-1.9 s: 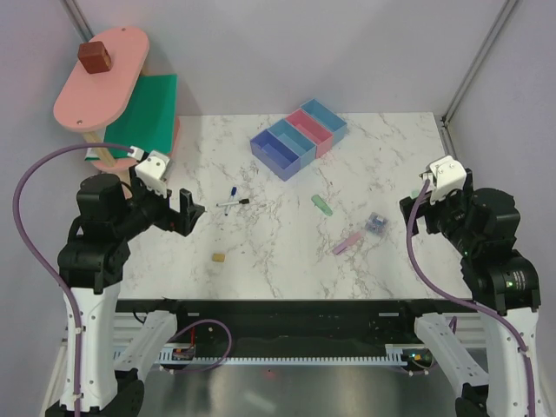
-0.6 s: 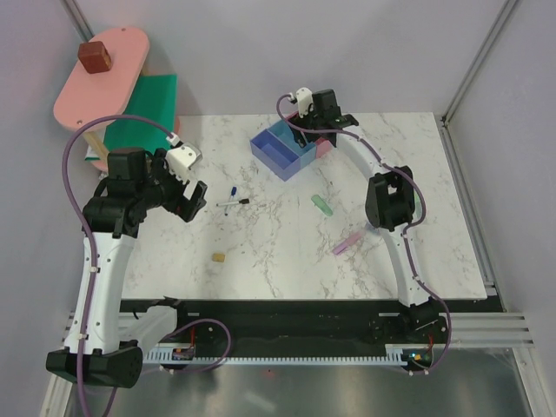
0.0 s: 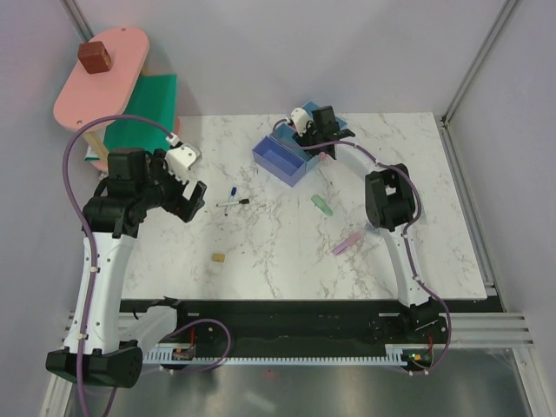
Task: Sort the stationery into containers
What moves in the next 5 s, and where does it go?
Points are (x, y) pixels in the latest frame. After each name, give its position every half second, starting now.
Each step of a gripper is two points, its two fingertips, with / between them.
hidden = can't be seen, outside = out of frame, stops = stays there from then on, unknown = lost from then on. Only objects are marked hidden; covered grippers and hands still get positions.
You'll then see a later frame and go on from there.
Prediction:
blue and pink four-compartment organizer: (300, 142) (301, 149) (298, 153) (291, 151) (286, 147) (286, 147) (286, 147) (286, 147) (288, 147) (301, 148) (320, 150)
robot's left gripper: (177, 180)/(203, 202) (179, 183)/(204, 204) (183, 185)/(208, 205) (183, 185)/(208, 205) (182, 184)/(207, 205) (181, 179)/(207, 201) (182, 180)/(207, 201) (182, 179)/(207, 201) (182, 179)/(207, 201) (185, 179)/(209, 201) (188, 178)/(212, 200)
robot's right gripper: (305, 151)/(310, 144) (312, 156)/(314, 149) (306, 158)/(306, 147) (290, 146)/(289, 128) (295, 134)/(305, 110) (297, 175)/(311, 154) (292, 181)/(307, 163) (295, 166)/(313, 150) (304, 170)/(323, 155) (330, 165)/(350, 151) (357, 156)/(377, 140)

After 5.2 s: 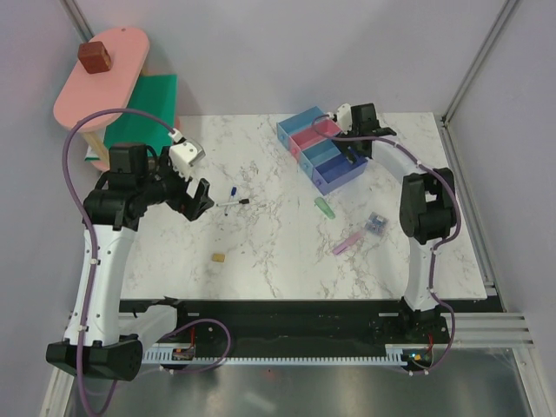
blue and pink four-compartment organizer: (321, 150) (320, 151) (316, 153) (302, 165) (295, 175) (299, 171) (299, 171) (300, 165) (301, 152) (301, 147) (302, 146)
robot's right gripper: (354, 155)/(373, 138) (319, 127)/(340, 111) (302, 145)/(320, 128) (285, 162)/(296, 140) (282, 167)/(291, 143) (307, 191)/(313, 166) (320, 214)/(326, 192) (327, 202)/(337, 179) (334, 175)/(345, 151) (319, 161)/(330, 135) (289, 140)/(303, 118)

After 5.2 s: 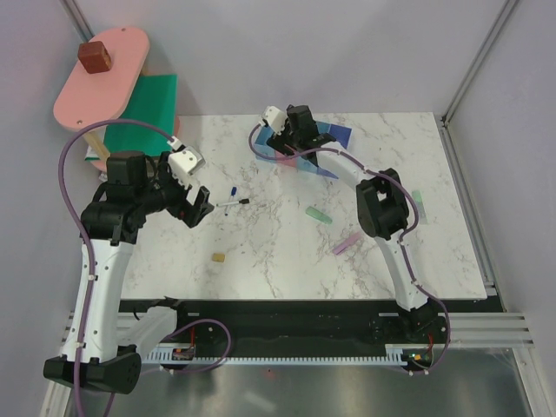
blue and pink four-compartment organizer: (302, 147) (301, 148) (299, 155) (298, 165) stops
black-capped white marker: (233, 203) (233, 203) (233, 203) (233, 203) (233, 203) (233, 203) (233, 203) (233, 203) (233, 200) (237, 183) (253, 159)
robot's left gripper: (189, 183)/(213, 206) (189, 184)/(212, 207) (187, 184)/(211, 207) (186, 184)/(210, 207) (190, 192)/(213, 213) (208, 198)/(222, 216) (216, 197)/(223, 209) (220, 201)/(224, 209) (222, 208)/(222, 208) (221, 187)/(221, 187) (251, 174)/(251, 174)
robot's right gripper: (287, 144)/(300, 122) (284, 145)/(297, 123) (284, 161)/(294, 137) (285, 175)/(293, 150) (282, 170)/(293, 146) (307, 136)/(326, 108) (330, 171)/(346, 143) (330, 173)/(347, 145) (347, 195)/(365, 170) (339, 214)/(353, 189) (325, 221)/(336, 198)

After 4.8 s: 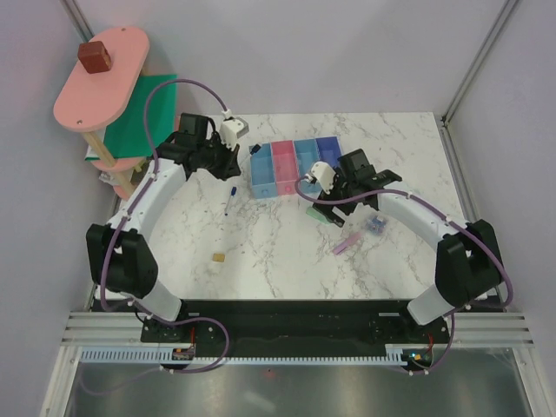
short green highlighter: (319, 215) (319, 215) (319, 215) (318, 215) hidden hidden hidden hidden (328, 162) stops
black-capped white marker: (246, 159) (266, 159) (265, 162) hidden (264, 175) (264, 175) hidden hidden (264, 175) stops
robot's left gripper: (239, 172)/(239, 172) (263, 172)/(263, 172) (260, 178)/(260, 178) (260, 180)/(265, 180) (259, 179)/(271, 180) (253, 169)/(266, 176) (230, 199)/(243, 212) (231, 200)/(243, 213) (228, 198)/(239, 210) (232, 202)/(236, 205) (231, 206)/(231, 206)
robot's right gripper: (329, 220)/(341, 197) (318, 223)/(329, 201) (311, 220)/(320, 203) (314, 219)/(317, 213) (315, 213)/(318, 207) (319, 174)/(324, 168) (331, 144)/(336, 139) (328, 152)/(334, 147) (323, 157)/(338, 143) (325, 143)/(342, 127) (332, 134)/(351, 117)

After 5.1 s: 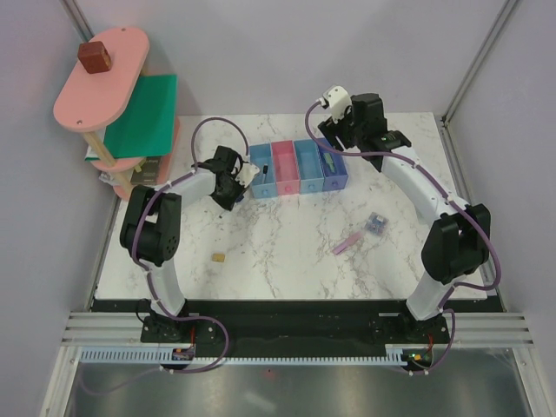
blue-capped white marker: (231, 206) (242, 179) (261, 143) (270, 162) (266, 164) (258, 173) stops
robot's left gripper: (231, 208)/(231, 208) (241, 173)/(241, 173) (264, 148)/(264, 148) (270, 164)/(270, 164) (266, 164)/(271, 164) (264, 163)/(272, 163) (246, 172)/(257, 178) (221, 200)/(231, 213) (216, 224)/(220, 240) (218, 226)/(221, 241) (221, 225)/(223, 237)
robot's right gripper: (332, 138)/(351, 122) (336, 153)/(355, 137) (347, 210)/(357, 188) (355, 234)/(356, 210) (349, 233)/(350, 210) (352, 246)/(350, 223) (352, 246)/(351, 238) (339, 212)/(340, 209) (311, 157)/(313, 155) (302, 137)/(304, 135) (310, 137)/(312, 135)

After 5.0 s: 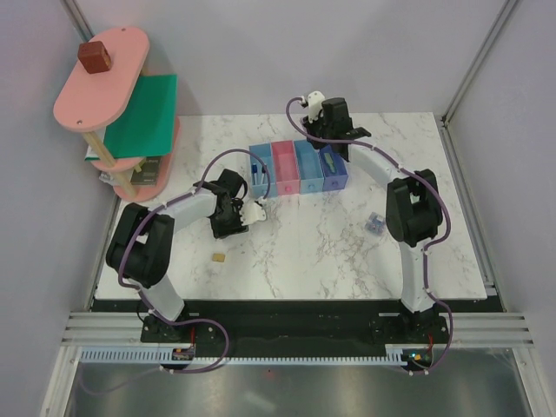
robot's left gripper: (221, 224)/(224, 237) (220, 222)/(222, 237) (218, 231)/(221, 245) (218, 233)/(220, 247) (216, 236)/(218, 252) (219, 221)/(223, 242) (211, 248)/(214, 269) (217, 251)/(219, 264) (218, 254)/(218, 255) (283, 156)/(283, 157) (321, 164)/(321, 165)
robot's right gripper: (310, 138)/(312, 137) (305, 159)/(308, 158) (295, 146)/(297, 144) (287, 149)/(289, 147) (286, 159)/(289, 157) (280, 170)/(297, 155) (285, 160)/(304, 141) (324, 122)/(350, 104) (357, 121)/(386, 104) (377, 179)/(404, 166) (400, 195)/(429, 187)

